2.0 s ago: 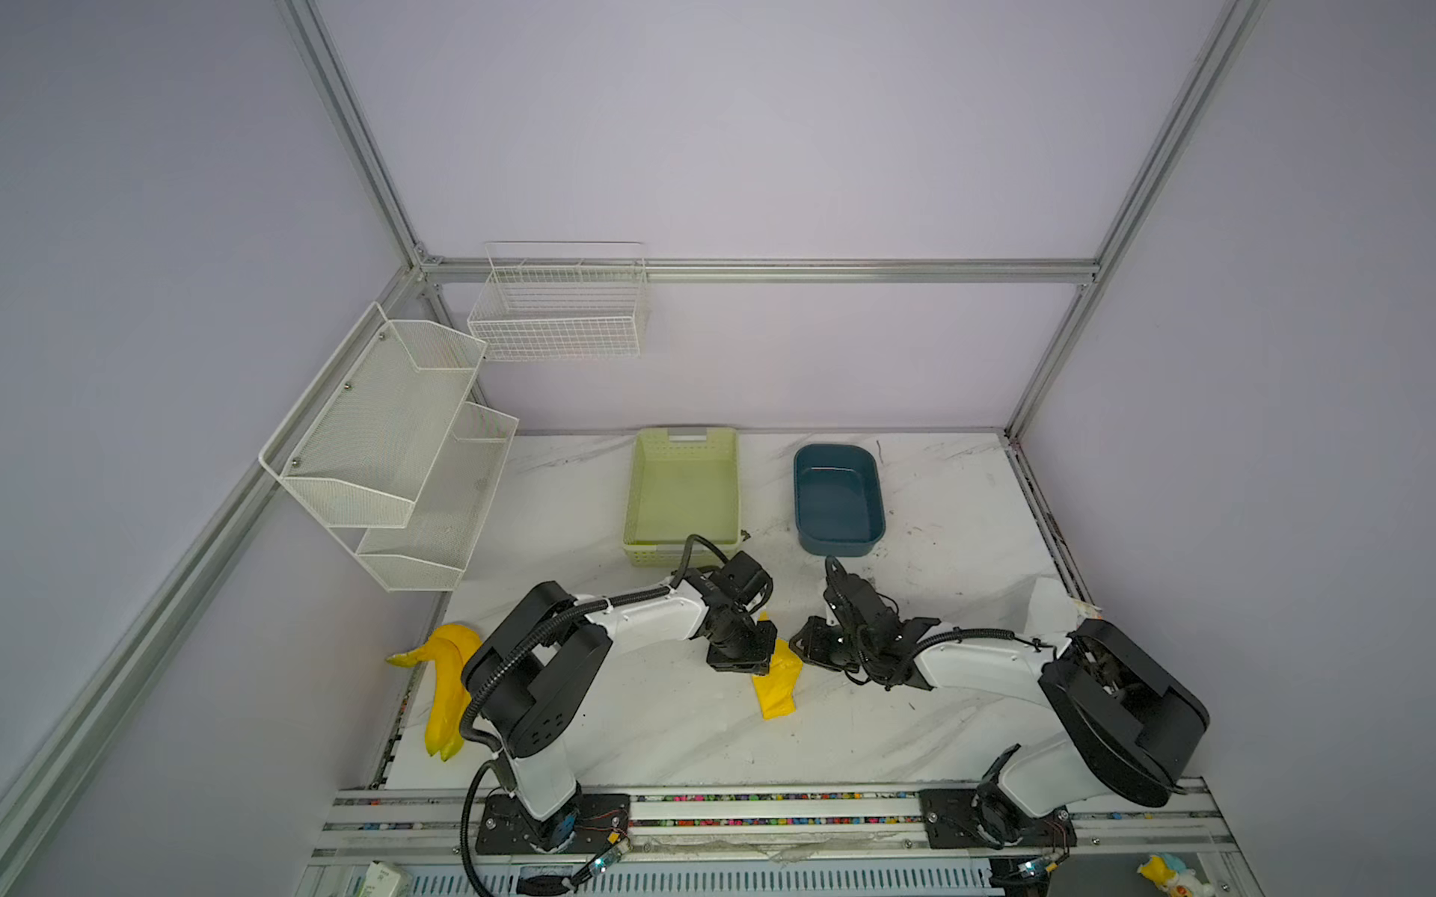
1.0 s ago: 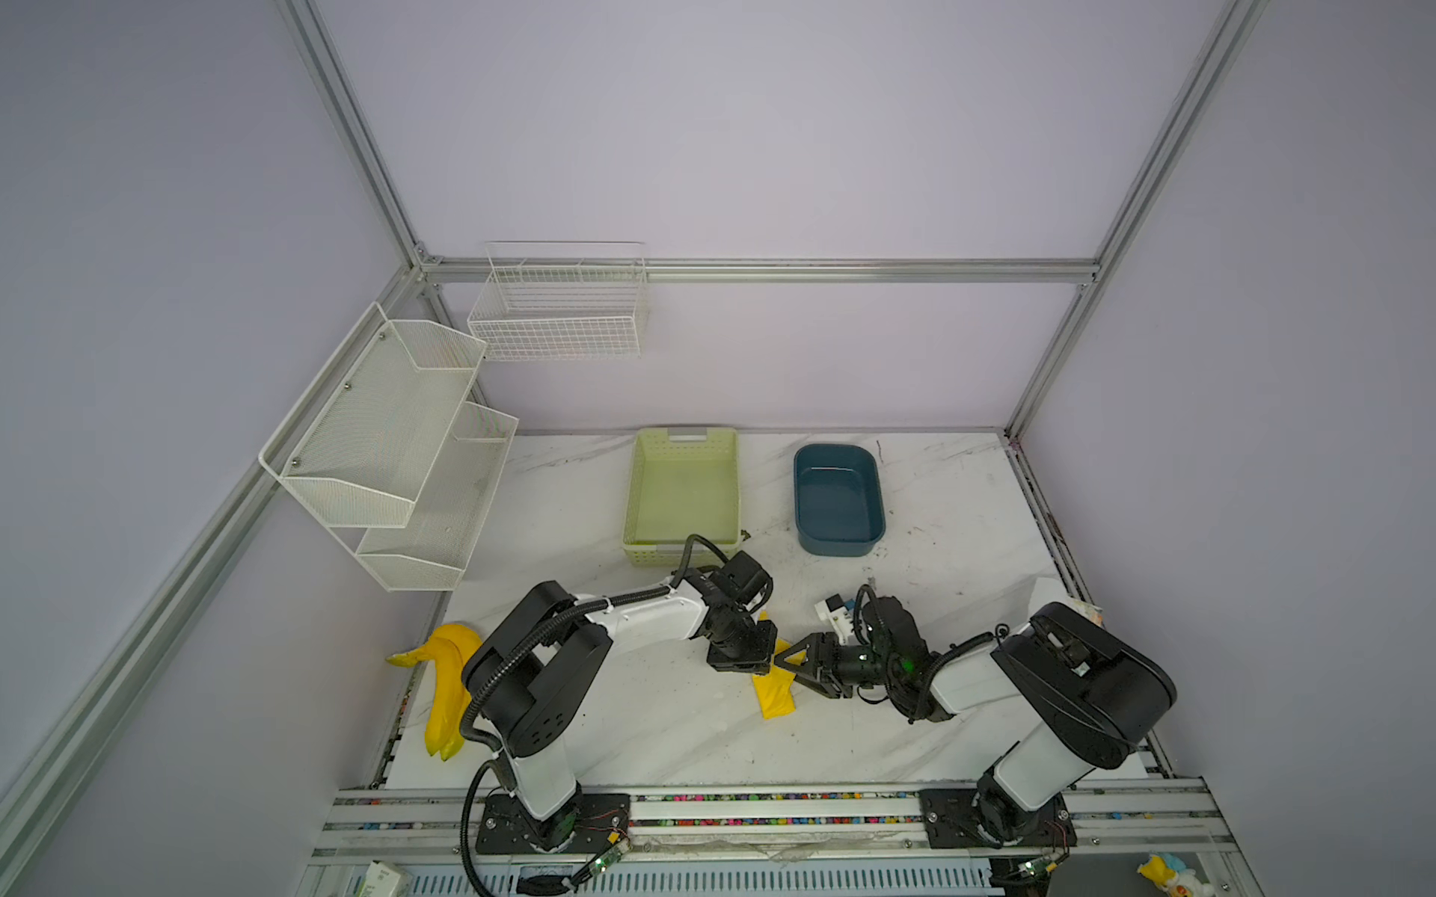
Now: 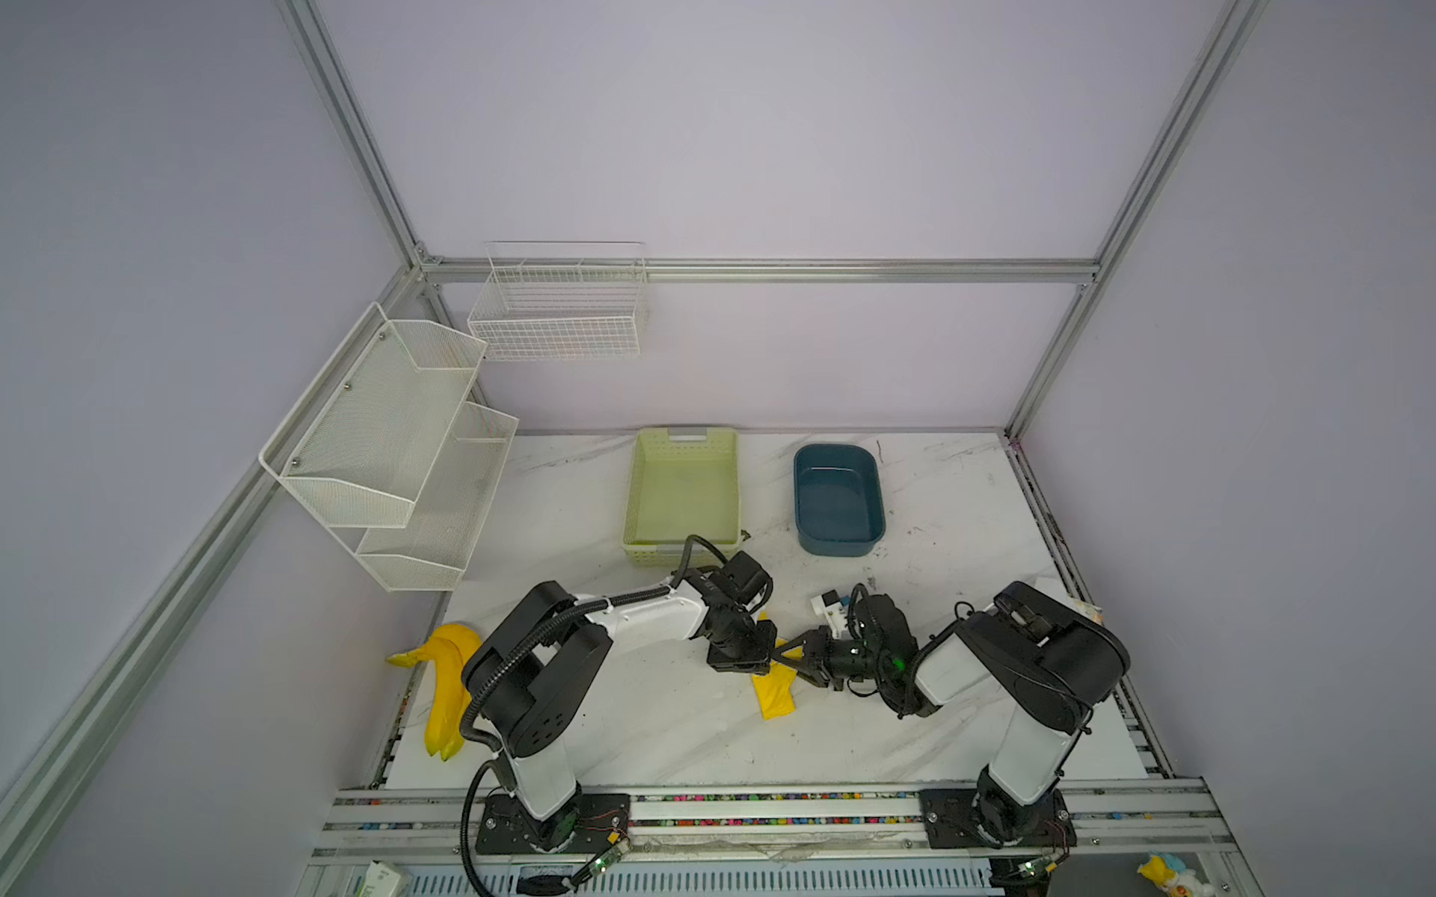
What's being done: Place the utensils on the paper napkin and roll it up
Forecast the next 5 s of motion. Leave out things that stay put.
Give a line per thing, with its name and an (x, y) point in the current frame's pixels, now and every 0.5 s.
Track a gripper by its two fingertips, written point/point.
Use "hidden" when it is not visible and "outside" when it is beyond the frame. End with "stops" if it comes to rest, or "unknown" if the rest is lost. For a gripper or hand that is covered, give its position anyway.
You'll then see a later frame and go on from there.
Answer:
robot's left gripper: (768, 671)/(768, 671) (768, 671)/(768, 671) (756, 639)/(761, 639) (772, 621)/(776, 621) (767, 625)/(770, 625) (766, 624)/(769, 624) (766, 625)/(768, 625) (766, 625)/(768, 625) (765, 620)/(770, 621) (756, 598)/(764, 599) (742, 656)/(763, 651)

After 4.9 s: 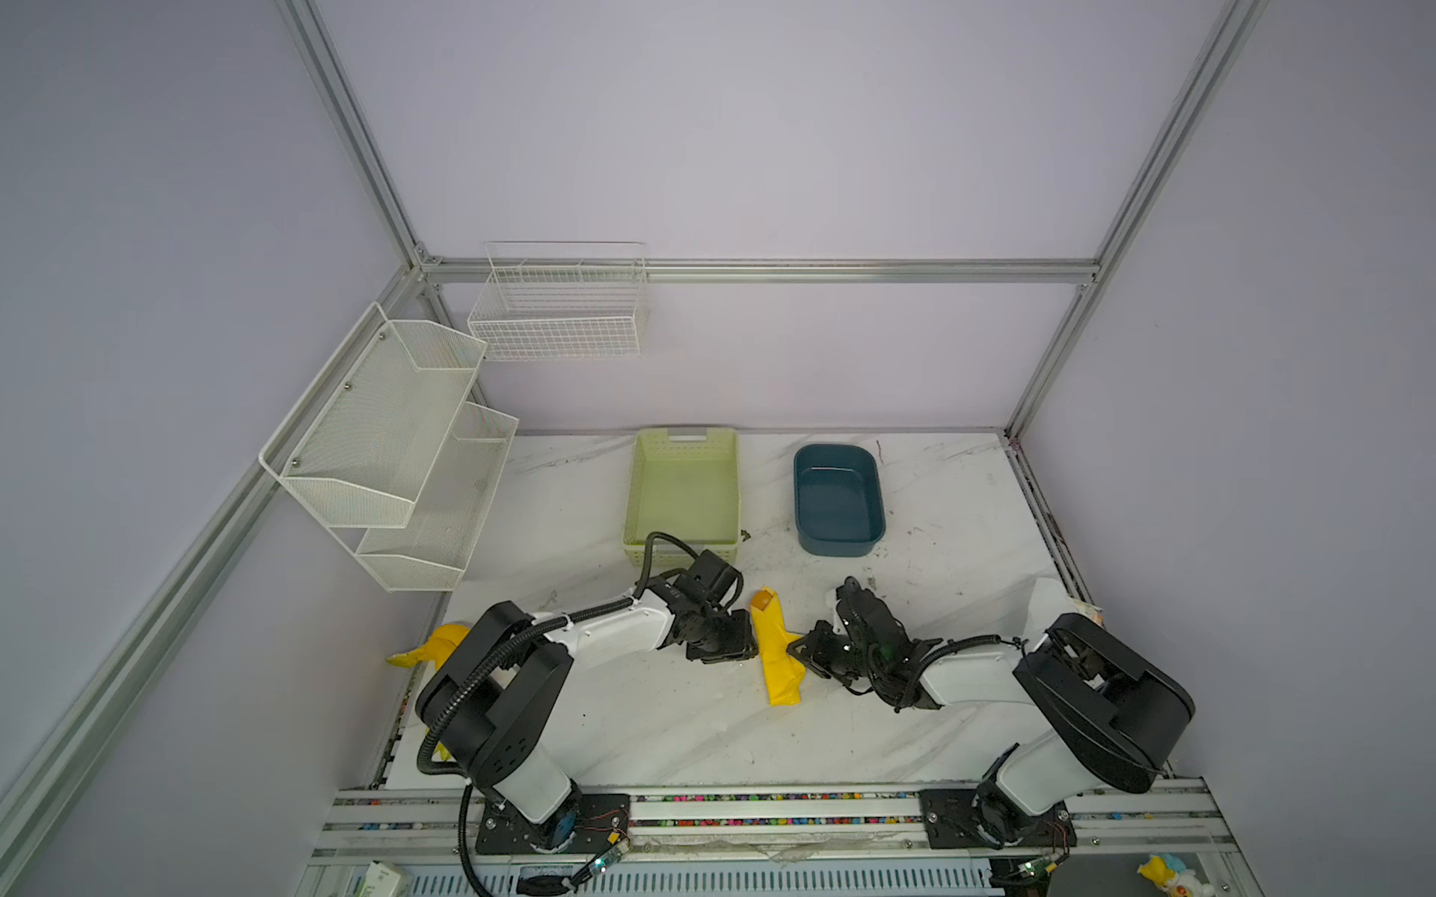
yellow paper napkin: (779, 650) (780, 649) (781, 648) (782, 646) (783, 645) (783, 646) (777, 592) (772, 511) (775, 483) stops
orange plastic utensils: (774, 648) (777, 647) (779, 646) (780, 645) (780, 644) (780, 645) (769, 590) (763, 510) (766, 483) stops
robot's left gripper: (740, 653)/(757, 650) (758, 656)/(778, 648) (771, 655)/(787, 645) (777, 653)/(790, 644) (779, 648)/(792, 642) (778, 647)/(783, 645) (767, 601)/(769, 600) (763, 510)/(765, 511) (771, 488)/(773, 489) stops
robot's right gripper: (792, 649)/(793, 649) (796, 649)/(797, 649) (796, 649)/(797, 650) (794, 649)/(795, 649) (794, 648)/(795, 649) (794, 649)/(795, 649) (798, 585)/(806, 590) (812, 526)/(825, 516) (774, 561)/(783, 519) (770, 545)/(775, 521) (781, 539)/(782, 531)

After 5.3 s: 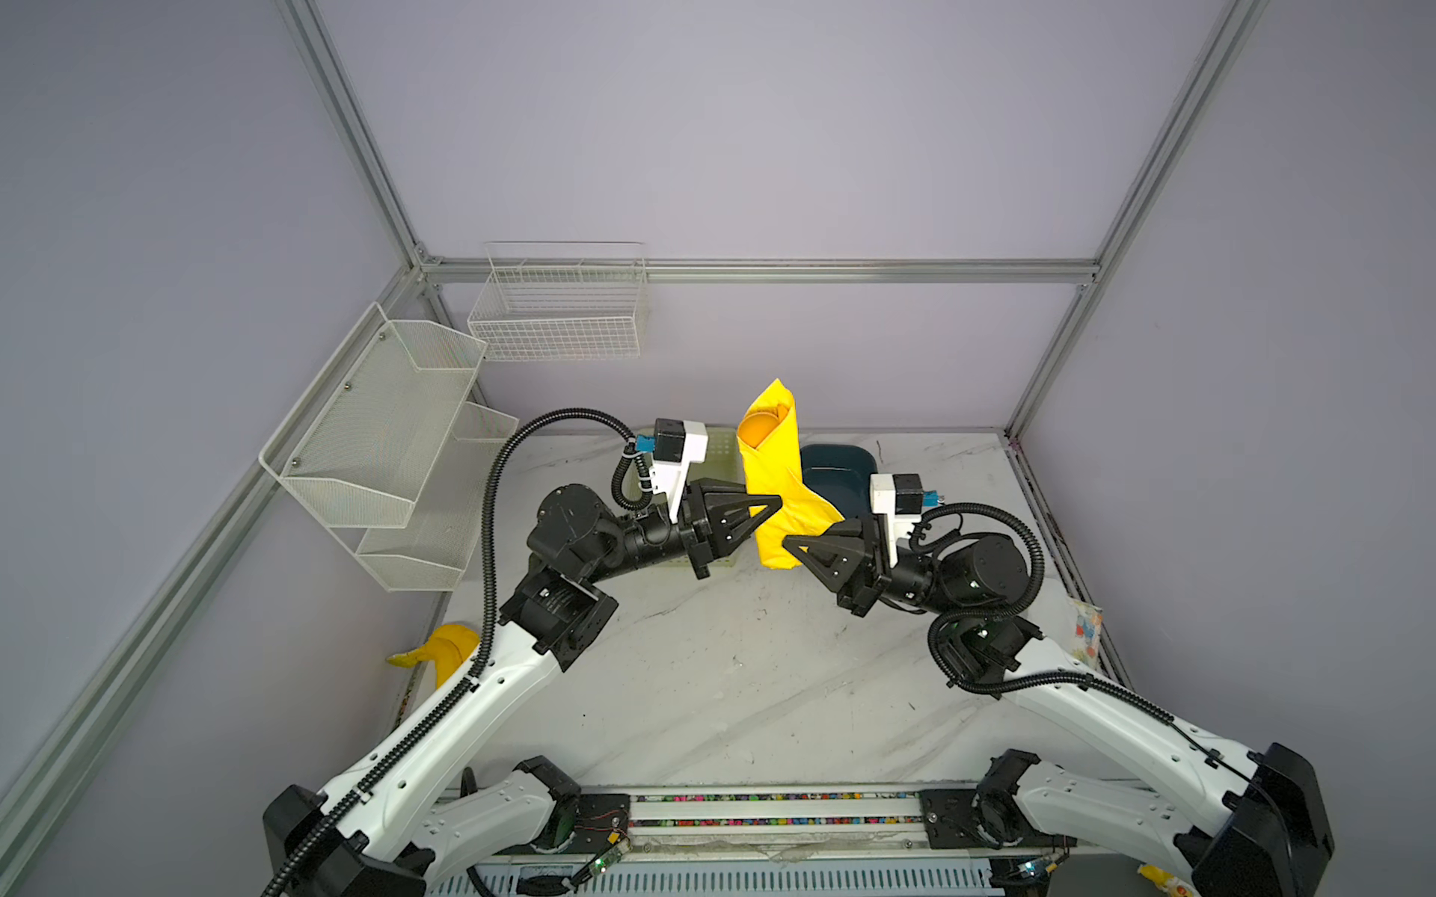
robot's right gripper: (786, 539)/(787, 533) (784, 545)/(784, 539) (777, 545)/(776, 539) (776, 543)/(776, 533) (804, 524)/(808, 500) (823, 495)/(824, 493) (822, 489)/(823, 488) (826, 488)/(826, 488) (824, 493)/(832, 481) (779, 505)/(788, 490) (773, 506)/(784, 491)

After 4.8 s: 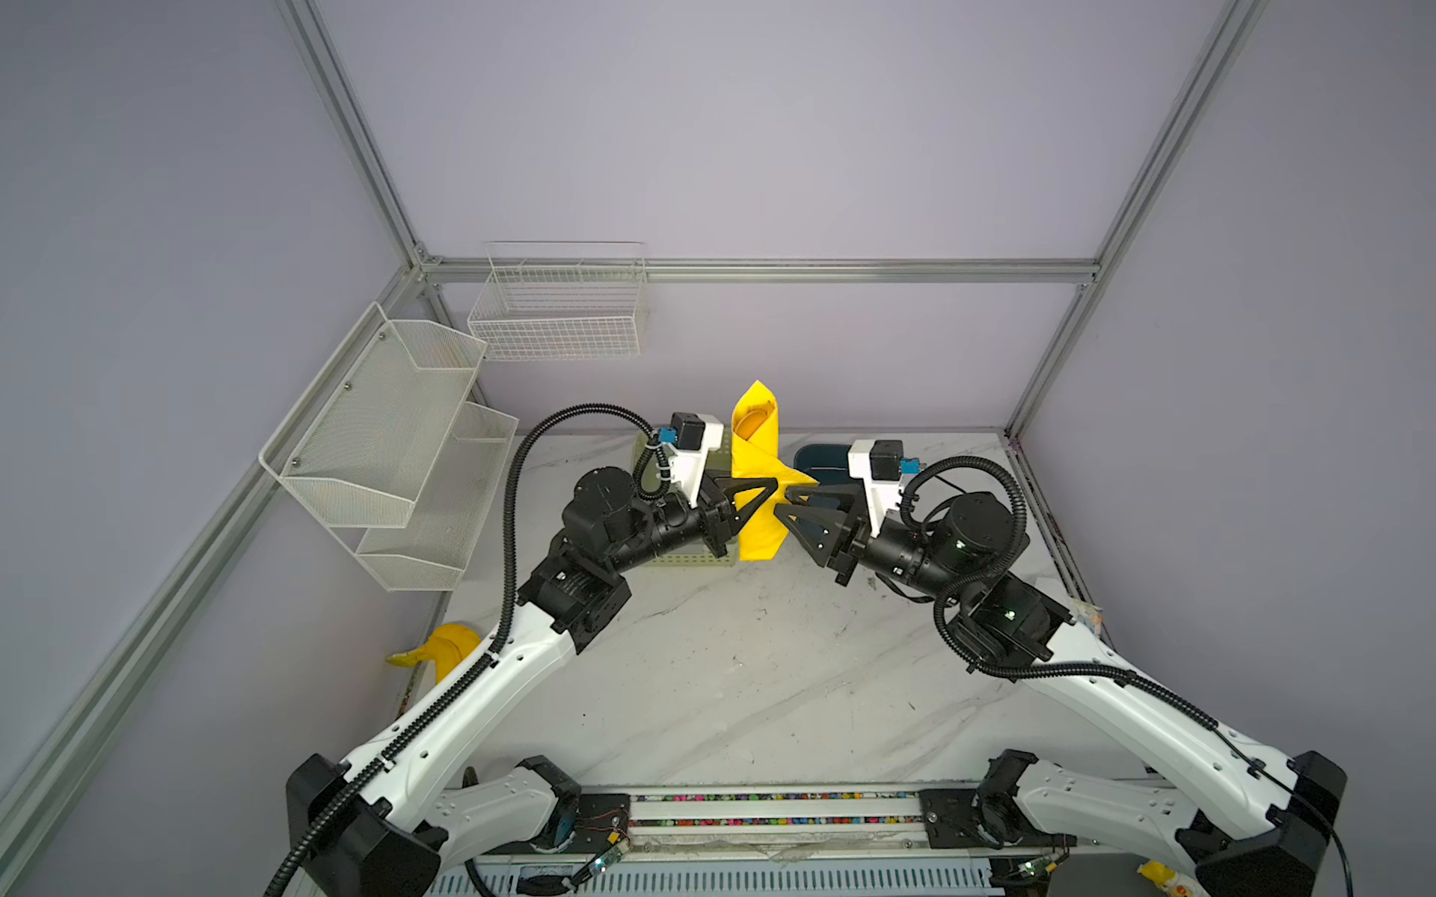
orange plastic utensils: (758, 478) (762, 478) (767, 480) (772, 482) (770, 484) (773, 486) (776, 487) (779, 489) stops
robot's left gripper: (772, 479)/(774, 481) (781, 481)/(782, 483) (787, 485)/(788, 487) (792, 487)/(793, 489) (782, 482)/(787, 496) (775, 475)/(787, 519) (802, 483)/(798, 527) (801, 489)/(797, 521) (795, 498)/(793, 526) (788, 505)/(789, 533) (785, 508)/(787, 519)

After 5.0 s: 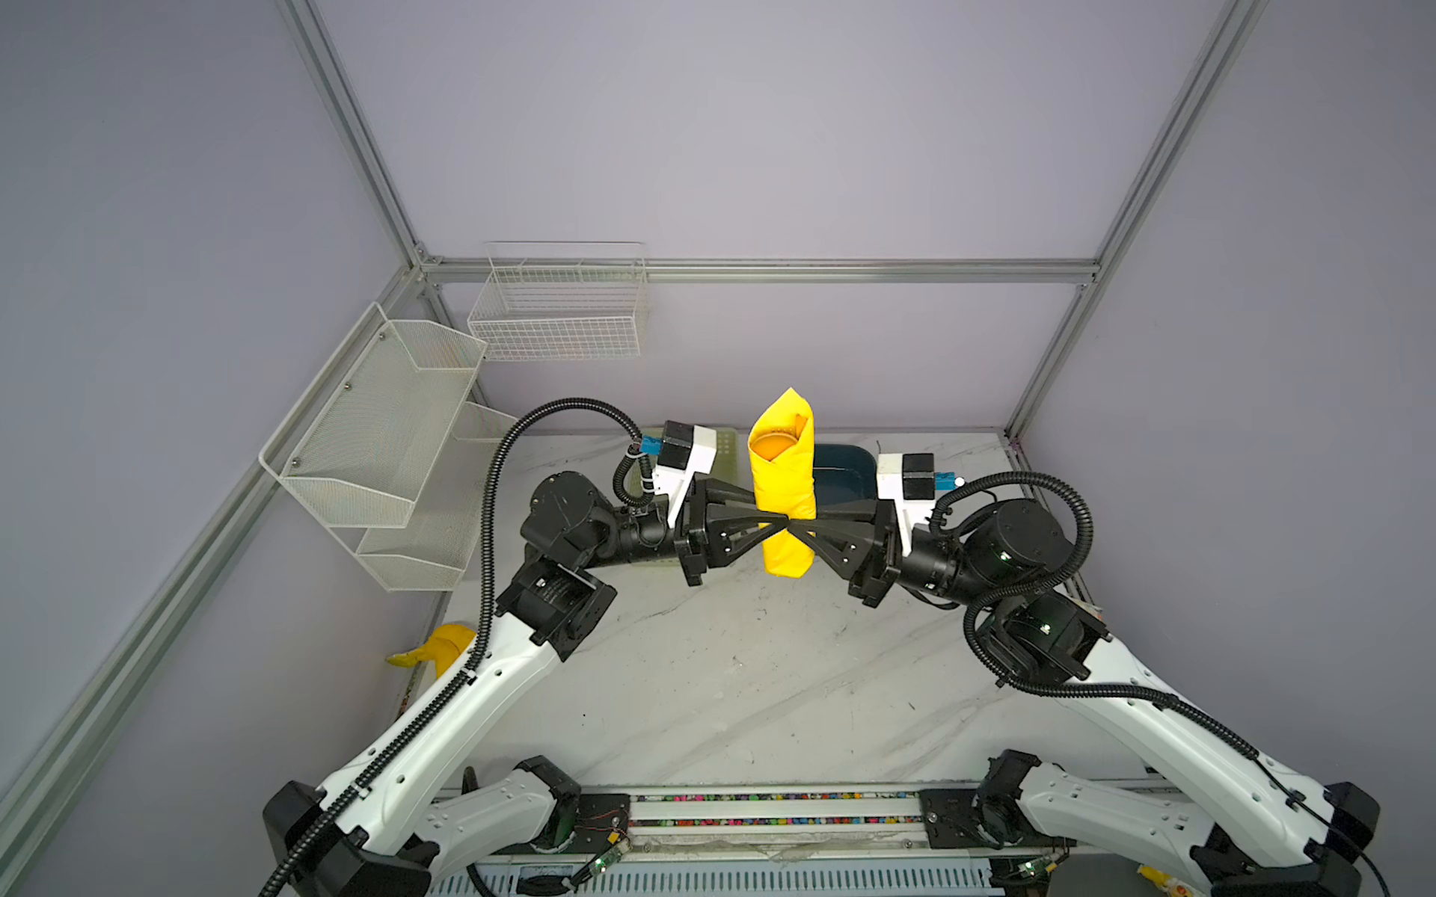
yellow paper napkin: (785, 484) (783, 484) (774, 464) (722, 435) (711, 464) (705, 485) (708, 493) (710, 500) stops
orange plastic utensils: (783, 498) (783, 496) (774, 473) (722, 440) (711, 466) (705, 485) (708, 494) (710, 502) stops
robot's left gripper: (785, 508)/(787, 519) (784, 510)/(784, 513) (773, 487)/(774, 490) (721, 450)/(723, 451) (699, 468)/(701, 468) (708, 491)/(709, 491) (712, 503)/(713, 502) (714, 511)/(715, 510) (708, 512)/(713, 509) (700, 511)/(714, 505) (689, 509)/(709, 502)
robot's right gripper: (792, 520)/(794, 513) (791, 525)/(794, 512) (823, 527)/(834, 501) (808, 520)/(824, 504) (809, 516)/(828, 509) (808, 507)/(828, 501) stops

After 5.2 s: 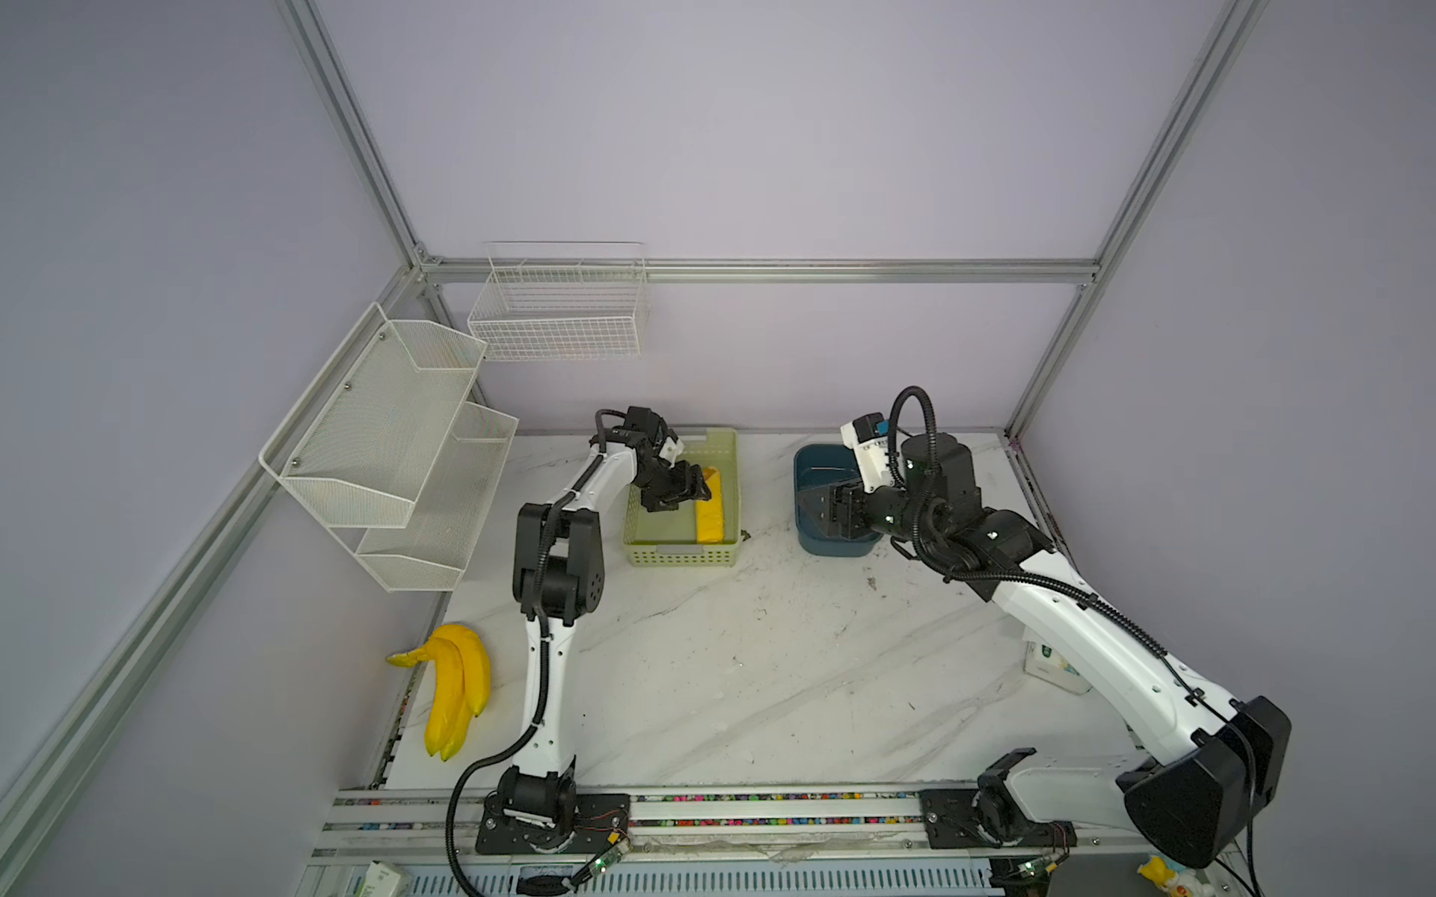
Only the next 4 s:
robot's left gripper: (682, 504)/(711, 494) (655, 462)/(700, 454) (583, 509)/(639, 504) (555, 563)/(613, 558) stops
robot's right gripper: (800, 496)/(832, 487) (820, 469)/(872, 463) (894, 478)/(954, 478) (943, 516)/(1001, 527) (939, 520)/(993, 533) (919, 513)/(970, 520) stops

